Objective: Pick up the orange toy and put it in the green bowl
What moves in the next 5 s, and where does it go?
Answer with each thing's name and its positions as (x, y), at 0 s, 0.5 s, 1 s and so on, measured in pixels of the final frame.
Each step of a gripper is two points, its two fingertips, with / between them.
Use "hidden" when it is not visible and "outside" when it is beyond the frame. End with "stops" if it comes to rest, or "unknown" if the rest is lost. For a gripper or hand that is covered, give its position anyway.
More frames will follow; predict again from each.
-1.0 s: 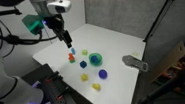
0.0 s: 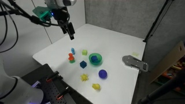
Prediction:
orange toy: (71, 57) (71, 57) (71, 57) (71, 57) (71, 57) (71, 57) (71, 57) (71, 57) (71, 57) (71, 56) (77, 51)
gripper: (72, 40)/(66, 34) (72, 37)/(66, 32) (71, 45)/(65, 41) (72, 51)/(67, 46) (72, 52)/(68, 47) (72, 54)/(68, 49) (72, 57)/(68, 52) (72, 59)/(67, 54) (71, 56)/(69, 54) (71, 55)/(69, 54) (76, 50)/(74, 48)

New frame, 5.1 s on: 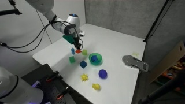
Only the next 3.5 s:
orange toy: (78, 50) (88, 51) (94, 53) (97, 55) (99, 57) stops
gripper: (78, 50)/(76, 48) (88, 49)/(86, 47) (96, 55)/(95, 53) (98, 56)/(96, 53) (92, 50)/(88, 45) (85, 47)/(80, 42) (82, 38)/(76, 34) (78, 33)/(71, 28)

